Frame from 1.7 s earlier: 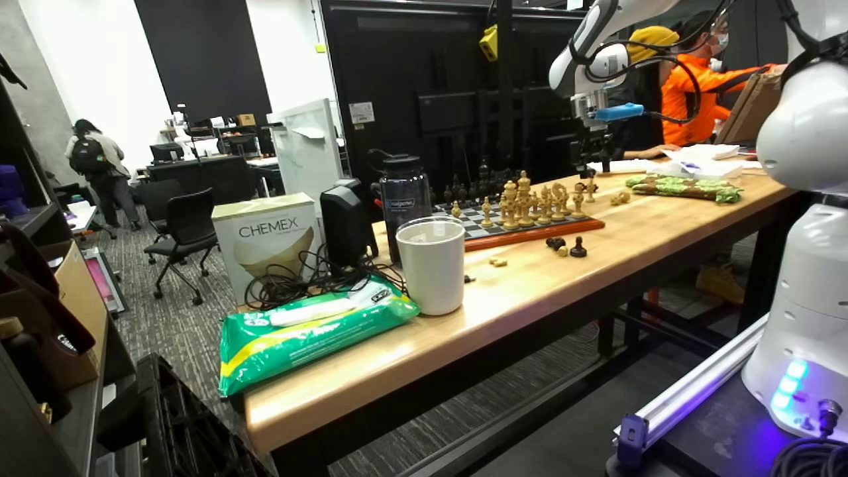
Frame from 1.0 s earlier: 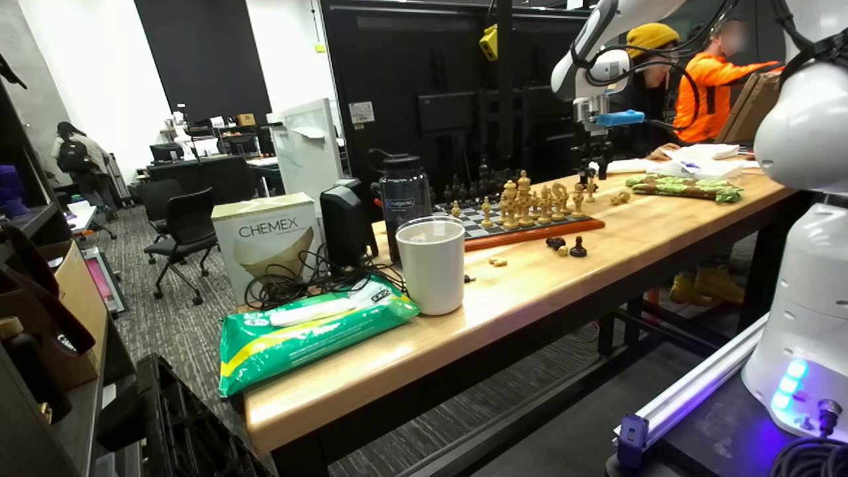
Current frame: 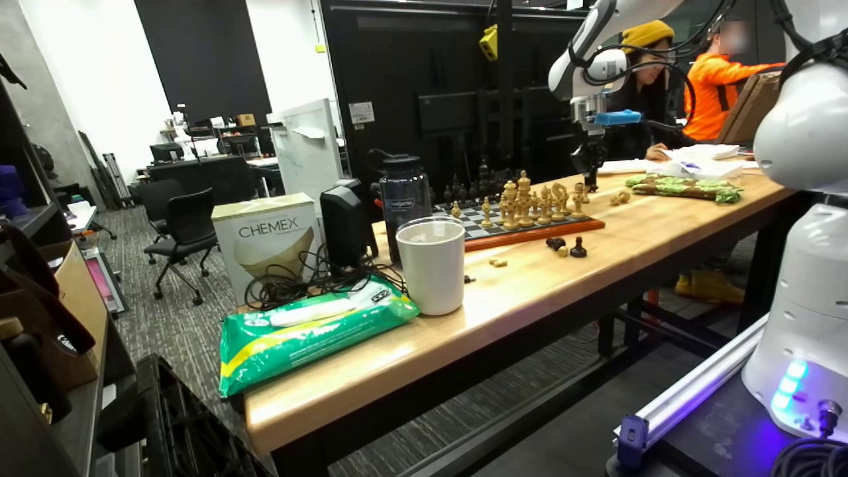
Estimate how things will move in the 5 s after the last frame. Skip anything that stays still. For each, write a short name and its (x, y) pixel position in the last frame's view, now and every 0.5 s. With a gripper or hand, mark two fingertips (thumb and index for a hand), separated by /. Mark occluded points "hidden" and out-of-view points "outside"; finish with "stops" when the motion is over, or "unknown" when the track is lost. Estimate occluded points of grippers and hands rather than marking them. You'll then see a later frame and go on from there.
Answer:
light wooden chess piece: (587, 191) (577, 174) (561, 158) (548, 150) (538, 155) (515, 164) (493, 164) (479, 172) (469, 179) (470, 186) (470, 193)
small silver device with cable: hidden hidden hidden hidden (216, 128) (204, 127) (202, 119) (192, 99) (168, 63) (133, 72) (98, 81)
hand of standing man on the left: outside outside outside outside (218, 132)/(216, 128) (206, 131)/(203, 127) (205, 123)/(201, 119) (194, 103)/(188, 97) (165, 66)/(158, 59) (130, 75)/(121, 68) (94, 84)/(83, 76)
hand of standing man on the right: outside outside outside outside outside (246, 175)/(248, 180) outside outside (256, 182)/(257, 189) (221, 158)/(217, 166) (186, 135)/(178, 142)
gripper: (593, 185)/(590, 185) (589, 175)/(586, 175) (567, 149)/(565, 151) (552, 141)/(551, 142) (549, 146)/(547, 147) (520, 158)/(519, 159) (499, 155)/(499, 156) (484, 164)/(485, 165) (473, 169)/(474, 170) (474, 182)/(475, 182) (476, 190)/(477, 190)

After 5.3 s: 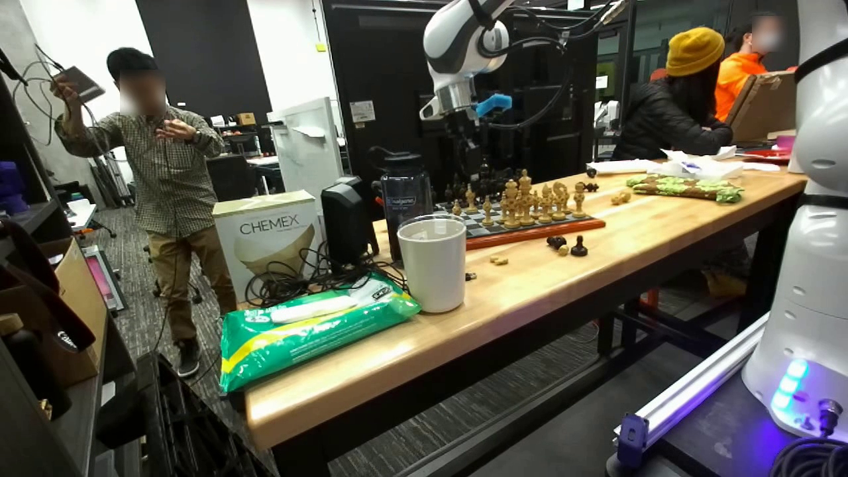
small silver device with cable: (80, 86) (145, 150) (200, 200) hidden hidden hidden hidden hidden hidden hidden hidden
hand of standing man on the left: (76, 89)/(64, 81) (141, 154)/(139, 152) (203, 207)/(206, 215) (213, 220)/(216, 228) (205, 231)/(206, 241) (174, 254)/(172, 266) (137, 261)/(133, 272) (124, 302)/(119, 311) (141, 335)/(137, 343) (180, 343)/(175, 353) (215, 315)/(215, 327)
hand of standing man on the right: (167, 122)/(156, 130) (225, 155)/(233, 158) (238, 195)/(244, 200) outside outside outside outside outside (186, 258)/(189, 270) (193, 256)/(198, 268) (198, 253)/(203, 265)

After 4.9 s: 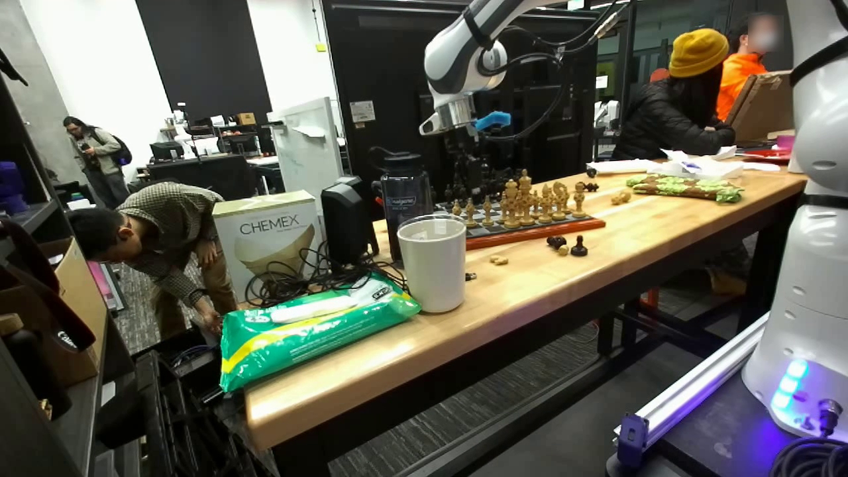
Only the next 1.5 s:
hand of standing man on the left: (216, 318)/(217, 330) (205, 302)/(201, 312) (171, 345)/(162, 355) (164, 343)/(155, 352)
gripper: (474, 204)/(479, 205) (475, 203)/(480, 204) (476, 192)/(480, 193) (497, 139)/(498, 140)

